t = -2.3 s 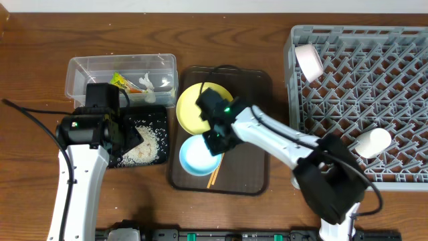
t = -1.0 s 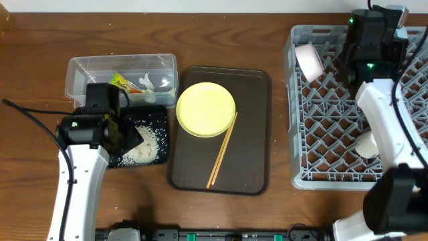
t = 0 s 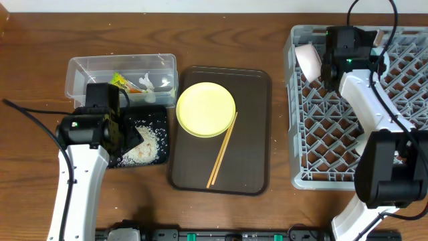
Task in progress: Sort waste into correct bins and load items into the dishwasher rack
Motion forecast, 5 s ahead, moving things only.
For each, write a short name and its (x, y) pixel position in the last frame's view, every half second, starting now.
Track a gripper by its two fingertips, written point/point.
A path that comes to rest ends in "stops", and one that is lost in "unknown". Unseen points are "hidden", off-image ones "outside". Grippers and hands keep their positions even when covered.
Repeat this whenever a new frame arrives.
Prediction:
light blue bowl: (373, 62) (356, 68) hidden (346, 72) (346, 72) (346, 72) (346, 72) hidden hidden hidden hidden
yellow plate: (206, 110) (206, 110) (206, 110) (206, 110) (206, 110) (206, 110) (219, 92) (275, 87) (340, 87) (336, 94) (338, 96)
robot's right gripper: (383, 68)/(384, 68) (360, 78)/(369, 78) (340, 73)/(365, 76) (259, 81)/(279, 80) (225, 102)/(240, 99) (231, 104)/(232, 104) (245, 88)/(245, 88) (336, 54)/(336, 54) (386, 76)/(386, 76) (379, 82)/(379, 82) (378, 82)/(378, 82)

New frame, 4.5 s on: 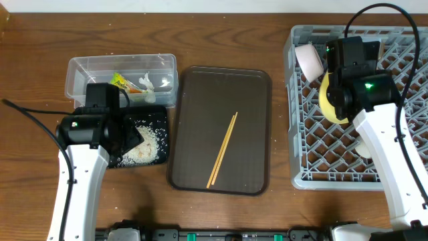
yellow plate: (336, 94) (338, 96) (334, 99) (334, 103) stops
wooden chopstick: (225, 149) (225, 149) (225, 149) (225, 149) (225, 149) (225, 149) (225, 149) (229, 151) (236, 153) (242, 151) (259, 132)
robot's right gripper: (379, 82)/(379, 82) (378, 82)/(378, 82) (361, 83)/(364, 83) (335, 82)/(361, 83) (288, 88)/(309, 88) (227, 133)/(244, 131) (223, 148)/(240, 148) (224, 149)/(241, 148) (232, 150)/(240, 149) (239, 148)/(239, 148) (255, 126)/(255, 126)

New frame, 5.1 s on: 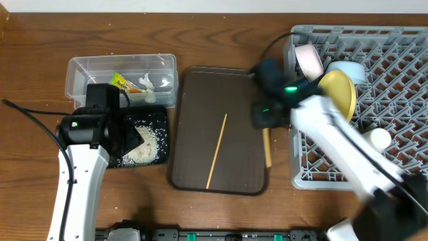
wooden chopstick: (265, 125) (318, 115) (306, 123) stops
wooden chopstick: (217, 151) (215, 151) (215, 151) (215, 151) (215, 151) (215, 151) (237, 137) (270, 115) (311, 108) (304, 121) (304, 125)
robot's left gripper: (107, 156)/(131, 140) (107, 156)/(131, 140) (107, 156)/(131, 140) (107, 156)/(131, 140) (107, 156)/(131, 140) (107, 156)/(131, 140) (107, 156)/(131, 140) (107, 156)/(131, 140) (107, 156)/(131, 140) (107, 156)/(131, 140) (123, 136)/(149, 127)
robot's right gripper: (267, 117)/(267, 117) (316, 106)/(316, 106) (307, 106)/(316, 105) (279, 87)/(291, 84) (220, 125)/(232, 122) (213, 154)/(224, 152) (228, 147)/(228, 147) (273, 112)/(273, 112) (312, 108)/(312, 108) (305, 113)/(312, 113) (297, 91)/(306, 91)

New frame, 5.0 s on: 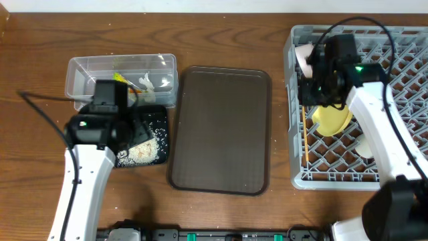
robot's left gripper: (119, 140)/(145, 129) (137, 151)/(165, 149) (130, 150)/(159, 149) (117, 161)/(156, 161) (117, 161)/(156, 161) (117, 161)/(157, 161) (118, 161)/(157, 161) (118, 161)/(157, 161) (118, 161)/(157, 161) (118, 161)/(157, 161) (114, 161)/(151, 156)
robot's right gripper: (298, 94)/(307, 94) (295, 102)/(312, 103) (307, 117)/(343, 118) (316, 149)/(354, 152) (315, 159)/(353, 162) (325, 141)/(365, 145) (322, 132)/(359, 134) (311, 137)/(348, 136) stops

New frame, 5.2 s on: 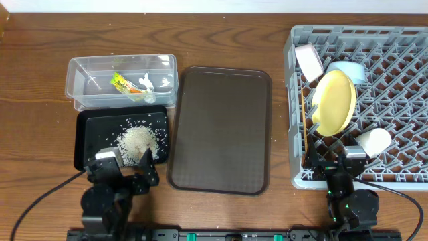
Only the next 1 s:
robot's left gripper: (115, 156)/(149, 150) (117, 136)/(152, 134) (119, 138)/(154, 137)

